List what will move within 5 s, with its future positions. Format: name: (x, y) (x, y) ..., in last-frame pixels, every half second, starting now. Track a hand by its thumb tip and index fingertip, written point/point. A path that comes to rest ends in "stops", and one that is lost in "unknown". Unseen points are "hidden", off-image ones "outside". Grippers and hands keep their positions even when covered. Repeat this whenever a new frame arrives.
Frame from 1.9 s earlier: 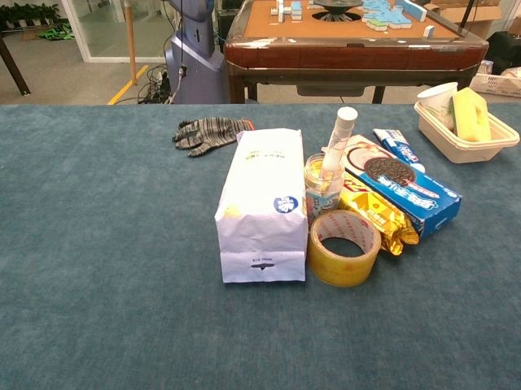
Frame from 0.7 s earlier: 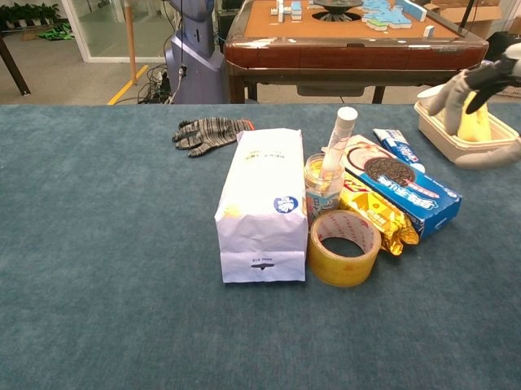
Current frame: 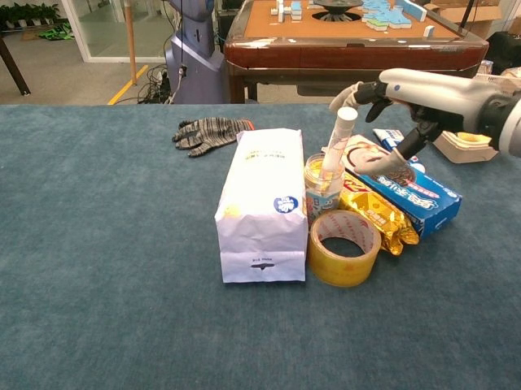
clear test tube with white stopper: (332, 161) (329, 161) (329, 161) (330, 156) (339, 118) (379, 54) (429, 48) (443, 67) (451, 84) (454, 73) (458, 83)
five-fingered robot hand: (357, 170)/(345, 124) (324, 165)/(317, 149) (326, 173)/(319, 158) (325, 166)/(321, 155) (333, 128)/(329, 120) (390, 34)/(383, 35) (429, 44)/(424, 41) (437, 66)/(435, 61) (442, 87)/(441, 80) (455, 63)/(451, 62) (452, 87)/(449, 80)

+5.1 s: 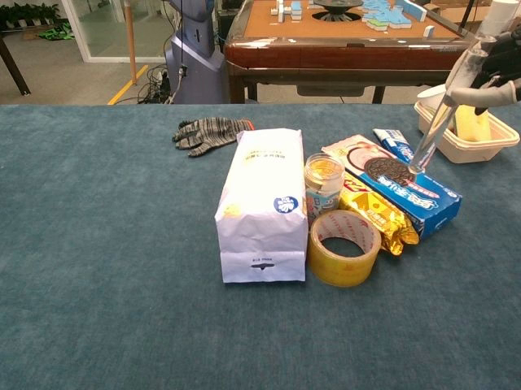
clear test tube with white stopper: (458, 87) (463, 80) (472, 85) (465, 74) (475, 85) (443, 63) (381, 71) (359, 92) (340, 124) (336, 148) (343, 154)
five-fingered robot hand: (450, 94)/(448, 86) (460, 79)/(457, 74) (464, 92)/(463, 84) (469, 66)/(463, 65) (466, 93)/(465, 83) (449, 50)/(442, 52) (383, 63)/(378, 63) (355, 92)/(352, 90) (334, 131)/(330, 123) (329, 159)/(319, 126) (404, 145)/(391, 78)

